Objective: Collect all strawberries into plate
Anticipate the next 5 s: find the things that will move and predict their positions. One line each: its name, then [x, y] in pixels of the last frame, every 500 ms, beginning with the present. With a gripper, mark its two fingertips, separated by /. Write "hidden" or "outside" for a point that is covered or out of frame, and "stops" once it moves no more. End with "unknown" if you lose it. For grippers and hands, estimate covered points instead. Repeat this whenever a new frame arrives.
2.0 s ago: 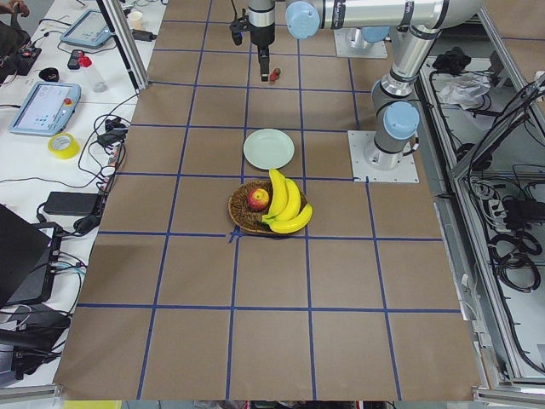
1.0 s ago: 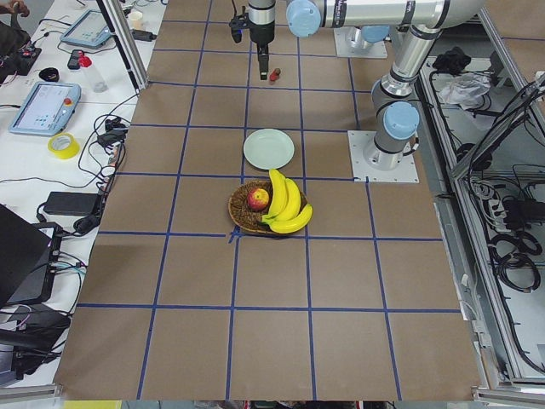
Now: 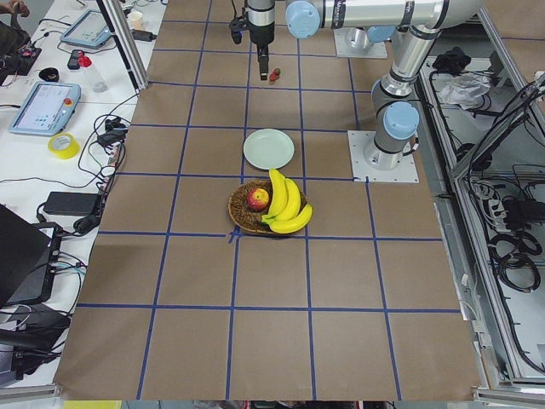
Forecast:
red strawberry: [272, 78] [272, 78] [272, 78] [272, 78] [272, 78] [272, 78] hidden hidden hidden [261, 104] [261, 104]
robot's right gripper: [249, 14]/[252, 2] [253, 48]/[258, 37] [260, 71]/[265, 59] [264, 80]/[269, 68] [267, 81]/[271, 71] [270, 83]/[274, 74] [271, 82]/[273, 77] [267, 79]/[269, 75] [263, 88]/[265, 84] [261, 103]/[263, 99] [260, 107]/[263, 101]

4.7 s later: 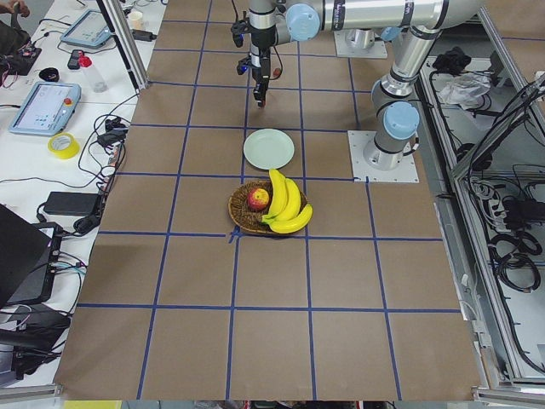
robot's right gripper: [260, 106]/[262, 102] [259, 104]/[264, 95] [253, 76]/[258, 64] [259, 70]/[263, 58] [264, 75]/[267, 64] [264, 73]/[265, 68] [263, 78]/[265, 74] [264, 91]/[266, 88] [262, 95]/[265, 90] [262, 80]/[267, 68] [270, 70]/[274, 58]

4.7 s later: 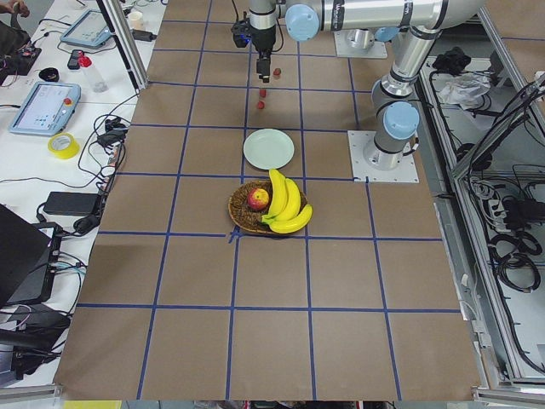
red strawberry: [277, 72] [277, 72] [277, 72] [275, 77] [273, 85] [270, 94] [268, 101] stops
robot's right gripper: [265, 70]/[270, 58] [273, 74]/[277, 62] [274, 75]/[277, 68] [272, 75]/[273, 72] [268, 84]/[270, 81] [266, 100]/[268, 97] [264, 103]/[267, 97] [260, 82]/[266, 70] [249, 27]/[253, 16] outside outside

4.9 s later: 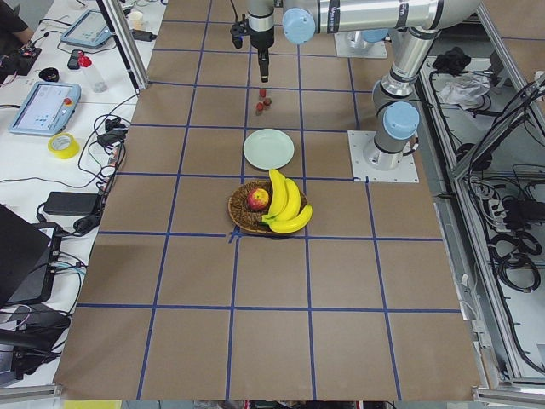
robot's left gripper: [265, 82]/[264, 65] [260, 97]/[257, 80] [262, 106]/[256, 90] [259, 110]/[253, 94] [261, 113]/[255, 97] [263, 115]/[257, 101] [262, 112]/[259, 106] [257, 110]/[255, 105] [256, 118]/[255, 113] [264, 137]/[263, 132] [266, 146]/[265, 141]

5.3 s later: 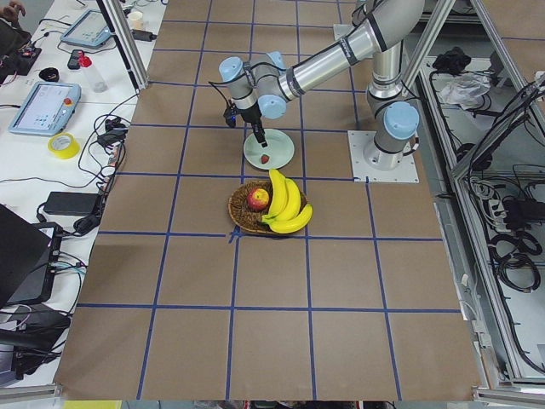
red strawberry: hidden hidden [267, 101] [267, 101] [267, 101] [267, 101] [265, 104] [260, 110] [256, 122] [253, 139] [250, 153]
robot's left gripper: [266, 147]/[264, 137] [267, 124]/[260, 110] [270, 102]/[260, 89] [275, 104]/[266, 91] [274, 109]/[265, 96] [275, 109]/[267, 98] [265, 105]/[263, 101] [260, 110]/[258, 106] [265, 133]/[264, 128] [269, 142]/[266, 136] [260, 128]/[253, 114]

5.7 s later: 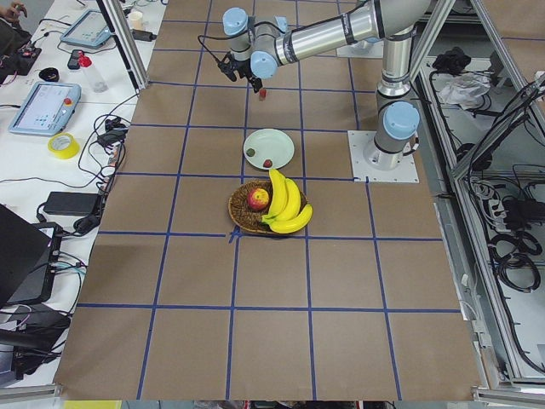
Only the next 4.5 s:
red strawberry: [262, 93] [262, 93] hidden hidden hidden [263, 115] [268, 132] [269, 147] [264, 152] [259, 156]
robot's left gripper: [256, 85]/[241, 73] [261, 88]/[246, 78] [265, 95]/[251, 87] [263, 96]/[258, 93] [257, 101]/[253, 97] [259, 115]/[257, 112] [268, 136]/[267, 132] [264, 136]/[260, 124] [251, 111]/[247, 96] [250, 85]/[248, 68]

